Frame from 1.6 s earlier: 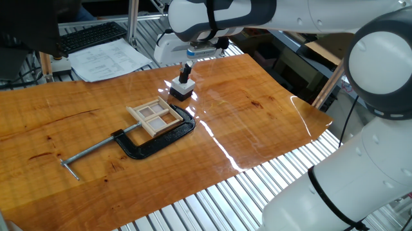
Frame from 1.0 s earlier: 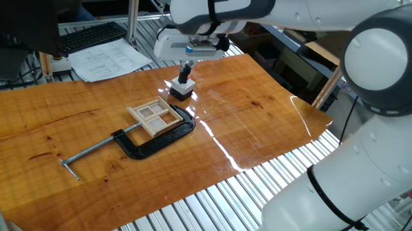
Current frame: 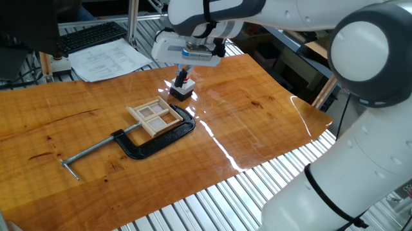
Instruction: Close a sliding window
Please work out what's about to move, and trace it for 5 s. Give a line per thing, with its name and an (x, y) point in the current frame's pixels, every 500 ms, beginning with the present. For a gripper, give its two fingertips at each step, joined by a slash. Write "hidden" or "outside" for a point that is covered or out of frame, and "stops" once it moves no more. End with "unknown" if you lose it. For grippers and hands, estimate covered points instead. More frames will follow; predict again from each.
gripper: (178, 86)/(178, 86) (175, 89)/(175, 89) (174, 88)/(174, 88) (174, 89)/(174, 89) (174, 88)/(174, 88) (174, 88)/(174, 88) (173, 90)/(173, 90) (168, 95)/(168, 95) (164, 99)/(164, 99) (161, 103)/(161, 103) (158, 108)/(158, 108)

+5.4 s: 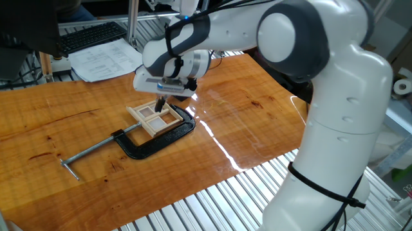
wood-framed sliding window pane: (157, 124) (157, 124) (157, 124) (157, 124) (157, 124) (157, 124) (158, 123) (161, 122) (164, 120) stops
gripper: (158, 110)/(158, 110) (156, 116)/(156, 116) (156, 119)/(156, 119) (157, 120)/(157, 120) (158, 121)/(158, 121) (158, 122)/(158, 122) (160, 120)/(160, 120) (164, 119)/(164, 119) (167, 119)/(167, 119) (169, 118)/(169, 118) (172, 115)/(172, 115)

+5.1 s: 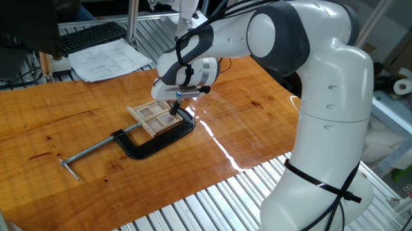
gripper: (173, 115)/(173, 115) (173, 114)/(173, 114) (168, 114)/(168, 114) (163, 116)/(163, 116) (159, 120)/(159, 120) (158, 122)/(158, 122) (158, 123)/(158, 123) (158, 123)/(158, 123) (160, 123)/(160, 123) (160, 123)/(160, 123) (161, 117)/(161, 117)

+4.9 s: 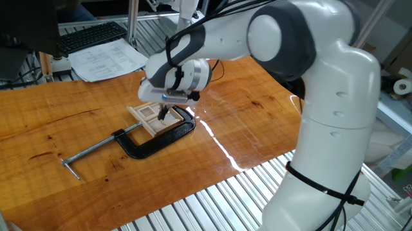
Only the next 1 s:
gripper: (160, 121)/(160, 121) (165, 111)/(165, 111) (171, 102)/(171, 102)

